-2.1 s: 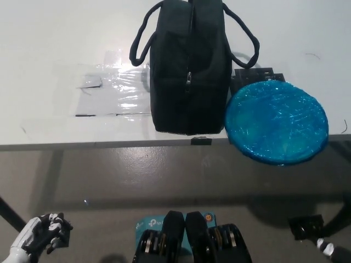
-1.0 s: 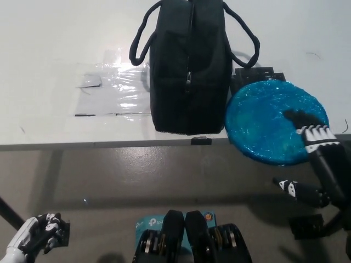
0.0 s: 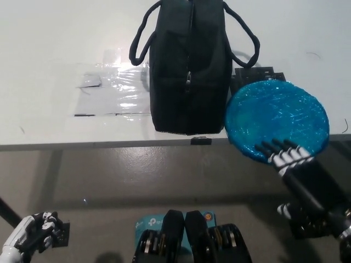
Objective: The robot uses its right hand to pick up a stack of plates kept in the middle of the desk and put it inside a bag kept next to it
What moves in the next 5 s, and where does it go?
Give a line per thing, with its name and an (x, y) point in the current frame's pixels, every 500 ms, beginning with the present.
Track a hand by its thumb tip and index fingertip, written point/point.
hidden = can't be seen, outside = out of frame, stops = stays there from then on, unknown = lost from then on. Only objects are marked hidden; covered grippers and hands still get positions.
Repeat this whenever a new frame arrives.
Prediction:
blue wrapped stack of plates: (276, 122) (276, 122) (276, 122) (276, 122) (276, 122) (276, 121) (276, 121) (278, 116) (276, 111) (274, 103) (301, 90)
left robot hand: (44, 215)/(62, 225) (44, 216)/(62, 226) (44, 218)/(61, 228) (45, 219)/(61, 228) (46, 221)/(60, 229) (46, 221)/(60, 229) (47, 222)/(61, 230) (45, 225)/(60, 233) (47, 226)/(62, 235) stops
right robot hand: (280, 208)/(255, 147) (279, 198)/(257, 139) (280, 180)/(264, 120) (283, 193)/(264, 135) (291, 162)/(278, 106) (285, 168)/(274, 118) (281, 185)/(267, 140) (292, 149)/(280, 118) (288, 144)/(276, 120) (280, 141)/(274, 112) (299, 124)/(306, 98)

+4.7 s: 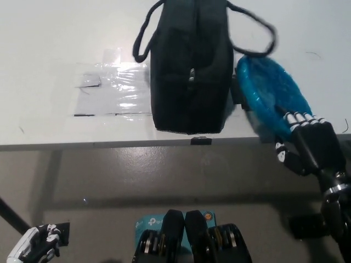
blue wrapped stack of plates: (275, 98) (318, 85) (321, 62) (317, 36) (285, 2) (256, 0) hidden (226, 0) (222, 0) (196, 7) (202, 20)
black zippered bag: (192, 60) (191, 61) (191, 61) (191, 61) (191, 61) (191, 61) (191, 61) (191, 61) (191, 61) (182, 60) (188, 61)
left robot hand: (48, 226)/(63, 235) (49, 226)/(64, 236) (49, 226)/(67, 239) (49, 225)/(69, 242) (49, 225)/(69, 242) (50, 225)/(70, 243) (51, 226)/(71, 244) (52, 227)/(72, 244) (53, 227)/(72, 245) (54, 228)/(74, 245) (54, 230)/(75, 247)
right robot hand: (277, 138)/(275, 107) (314, 115)/(326, 92) (319, 84)/(336, 68) (318, 48)/(338, 39) (288, 2)/(306, 0) (250, 0)/(271, 0) outside (219, 0)/(240, 0) (217, 0)/(238, 0) (189, 4)/(211, 0) (193, 22)/(215, 14)

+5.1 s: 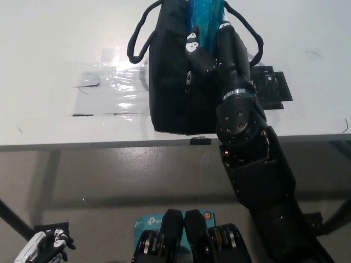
blue wrapped stack of plates: (206, 23) (192, 23) (191, 14) (196, 16) (190, 25) (185, 33) (192, 42) (188, 39) (185, 33) stops
left robot hand: (54, 231)/(75, 248) (55, 230)/(76, 247) (55, 232)/(76, 249) (55, 235)/(75, 253) (55, 240)/(75, 258) (55, 243)/(75, 261) (55, 245)/(74, 262) (54, 249)/(73, 262) (54, 250)/(74, 262) (55, 253)/(75, 262) (56, 254)/(76, 262)
right robot hand: (196, 27)/(217, 18) (183, 27)/(203, 15) (181, 8)/(202, 4) (186, 8)/(208, 1) (179, 28)/(201, 19) (174, 42)/(196, 32) (182, 54)/(203, 43) (176, 53)/(199, 37) (160, 41)/(193, 11) (166, 0)/(194, 0) (203, 0)/(233, 0)

